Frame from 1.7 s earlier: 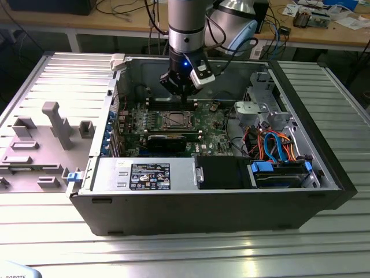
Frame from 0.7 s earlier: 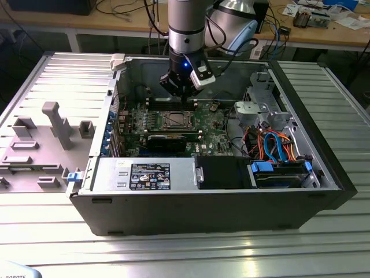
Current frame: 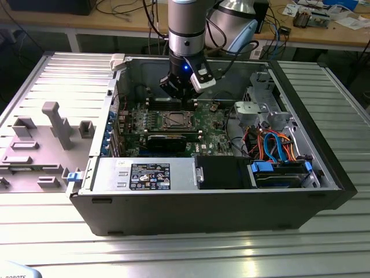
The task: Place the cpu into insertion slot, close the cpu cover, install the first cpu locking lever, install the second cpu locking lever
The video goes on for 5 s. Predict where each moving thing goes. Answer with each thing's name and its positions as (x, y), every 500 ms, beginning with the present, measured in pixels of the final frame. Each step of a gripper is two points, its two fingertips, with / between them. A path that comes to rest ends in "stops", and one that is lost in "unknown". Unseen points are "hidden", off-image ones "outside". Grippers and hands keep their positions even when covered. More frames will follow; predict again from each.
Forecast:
gripper: (184, 108)/(184, 108) (184, 110)/(184, 110) (184, 111)/(184, 111) (184, 111)/(184, 111) (184, 111)/(184, 111) (184, 113)/(184, 113) (185, 119)/(185, 119) stops

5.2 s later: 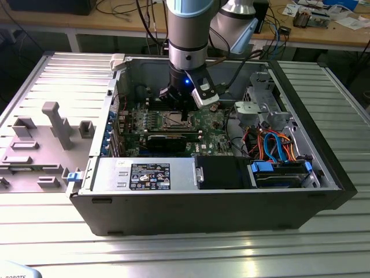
gripper: (185, 119)/(185, 119) (185, 119)/(185, 119) (185, 119)/(185, 119) (185, 119)/(185, 119) (185, 119)/(185, 119) (183, 120)/(183, 120) (183, 121)/(183, 121) (180, 122)/(180, 122) (173, 123)/(173, 123) stops

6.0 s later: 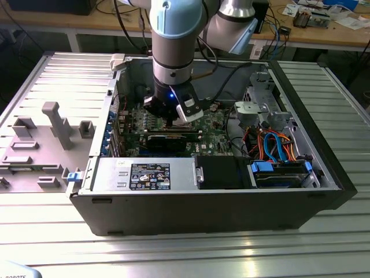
gripper: (170, 124)/(170, 124) (167, 125)/(167, 125) (165, 127)/(165, 127) (165, 128)/(164, 128) (162, 128)/(162, 128) (161, 128)/(161, 128) (161, 127)/(161, 127) (161, 127)/(161, 127) (161, 126)/(161, 126) (161, 125)/(161, 125) (161, 121)/(161, 121)

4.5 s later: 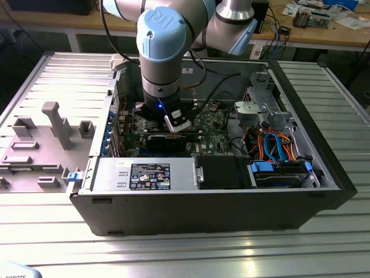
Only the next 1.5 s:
gripper: (161, 125)/(161, 125) (161, 121)/(161, 121) (161, 117)/(161, 117) (161, 117)/(161, 117)

